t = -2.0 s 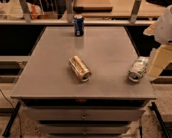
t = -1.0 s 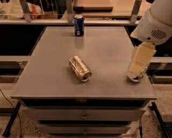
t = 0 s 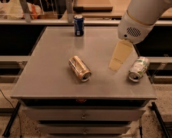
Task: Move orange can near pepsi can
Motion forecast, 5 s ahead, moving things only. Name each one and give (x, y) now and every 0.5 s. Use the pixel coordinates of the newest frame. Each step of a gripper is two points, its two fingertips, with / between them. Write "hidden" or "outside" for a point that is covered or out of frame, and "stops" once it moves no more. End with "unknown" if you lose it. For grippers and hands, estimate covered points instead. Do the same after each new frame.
orange can: (80, 68) (80, 68) (80, 68) (80, 68) (80, 68) (80, 68) (80, 68) (80, 68) (80, 68) (83, 67) (87, 65)
robot gripper: (112, 73)/(121, 36) (102, 69)/(116, 36) (89, 65)/(110, 38) (78, 65)/(105, 42) (74, 66)/(104, 47) (69, 68)/(103, 51) (63, 71)/(99, 54) (65, 74)/(98, 58) (67, 78)/(97, 61) (78, 75)/(96, 65) (83, 72)/(98, 62)

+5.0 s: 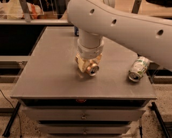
orange can: (87, 65) (88, 59) (89, 54) (82, 43) (78, 36) (78, 32) (80, 31) (86, 30) (93, 29) (94, 30) (93, 31)
robot gripper: (83, 72)/(98, 62) (84, 67)/(99, 57) (86, 62)/(100, 52) (81, 52)/(90, 40) (79, 45)/(84, 33) (79, 41)/(81, 29) (81, 40)/(83, 28) (88, 38)/(89, 27) (95, 37)/(94, 26) (96, 38)/(96, 27) (96, 38)/(96, 27)

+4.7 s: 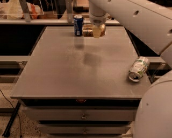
orange can: (94, 30) (93, 31) (91, 32) (90, 31) (89, 32) (89, 33) (88, 34) stops
robot gripper: (96, 38)/(96, 27) (95, 38)/(96, 28) (94, 39)/(96, 28) (93, 38)/(95, 28) (92, 39)/(95, 29) (92, 40)/(94, 30) (91, 40)/(93, 30) (90, 40)/(92, 30) (89, 42)/(92, 29) (90, 44)/(93, 26) (91, 43)/(94, 22)

